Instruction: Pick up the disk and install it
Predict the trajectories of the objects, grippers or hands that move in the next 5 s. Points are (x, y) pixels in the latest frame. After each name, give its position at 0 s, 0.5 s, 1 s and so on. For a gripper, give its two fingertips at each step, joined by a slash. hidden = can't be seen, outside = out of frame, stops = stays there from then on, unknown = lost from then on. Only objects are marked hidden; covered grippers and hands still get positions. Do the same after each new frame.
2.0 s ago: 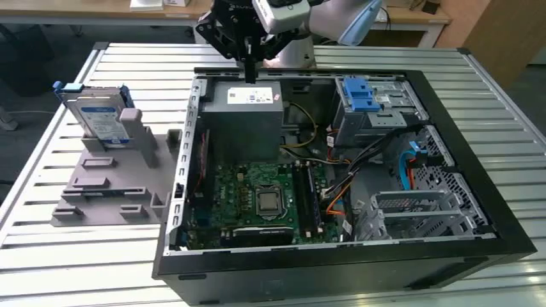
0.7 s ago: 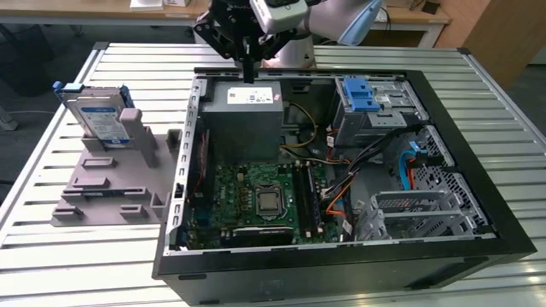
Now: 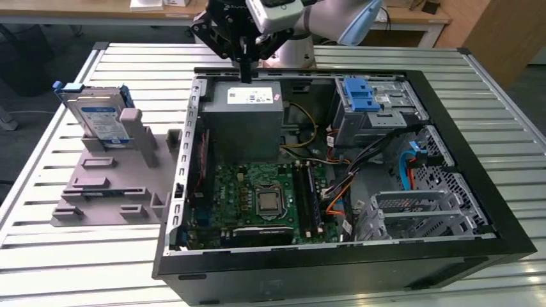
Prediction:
gripper: (249, 80)/(249, 80) (246, 80)/(245, 80) (241, 80)/(241, 80) (237, 80)/(237, 80) (233, 80)/(233, 80) (230, 80)/(229, 80) (226, 80)/(226, 79) (223, 79)/(222, 79) (219, 79)/(219, 79) (216, 79)/(215, 79) (212, 79)/(212, 79)

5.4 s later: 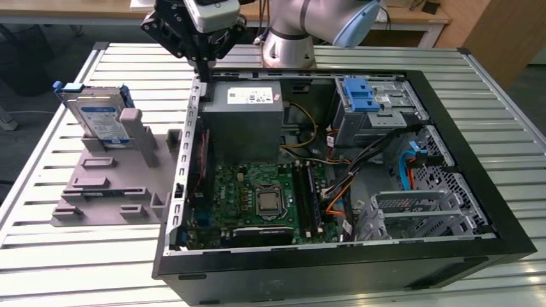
gripper: (210, 79)/(209, 79) (206, 79)/(206, 79) (203, 79)/(203, 79) (199, 79)/(199, 79) (196, 78)/(195, 78) (192, 78)/(192, 78) (190, 76)/(189, 76) (189, 75)/(189, 75) stops

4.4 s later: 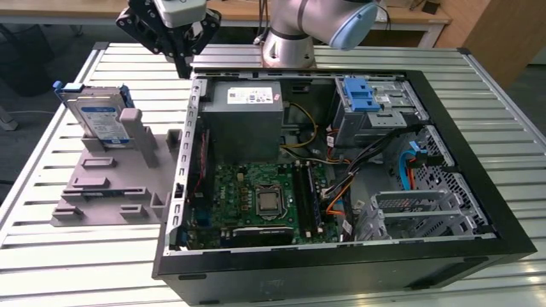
gripper: (189, 75)/(188, 75) (186, 75)/(185, 75) (182, 75)/(181, 75) (178, 75)/(177, 75) (176, 75)/(175, 75) (174, 75)/(174, 75) (171, 74)/(171, 74) (168, 73)/(168, 73) (163, 72)/(163, 72) (158, 70)/(158, 70) (152, 69)/(152, 69)

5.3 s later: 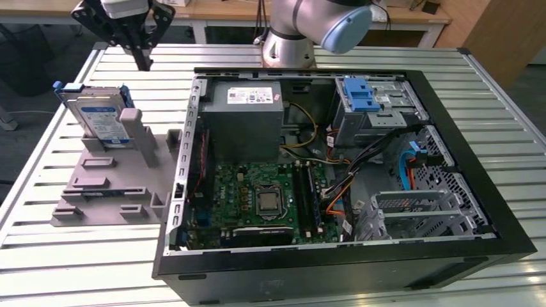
gripper: (149, 68)/(149, 68) (145, 67)/(145, 67) (145, 67)/(145, 67) (144, 67)/(144, 67) (140, 67)/(140, 67) (136, 67)/(136, 67) (132, 69)/(132, 69) (129, 71)/(129, 71) (126, 73)/(125, 73) (122, 74)/(121, 74) (117, 75)/(117, 75)

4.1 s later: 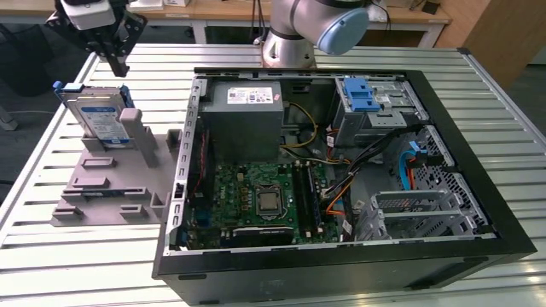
gripper: (125, 73)/(125, 73) (121, 74)/(120, 74) (116, 75)/(116, 75) (112, 76)/(112, 76) (108, 77)/(107, 77) (106, 77)/(106, 77) (105, 77)/(105, 77) (101, 79)/(101, 78) (96, 79)/(95, 79) (90, 79)/(90, 79) (85, 79)/(84, 79)

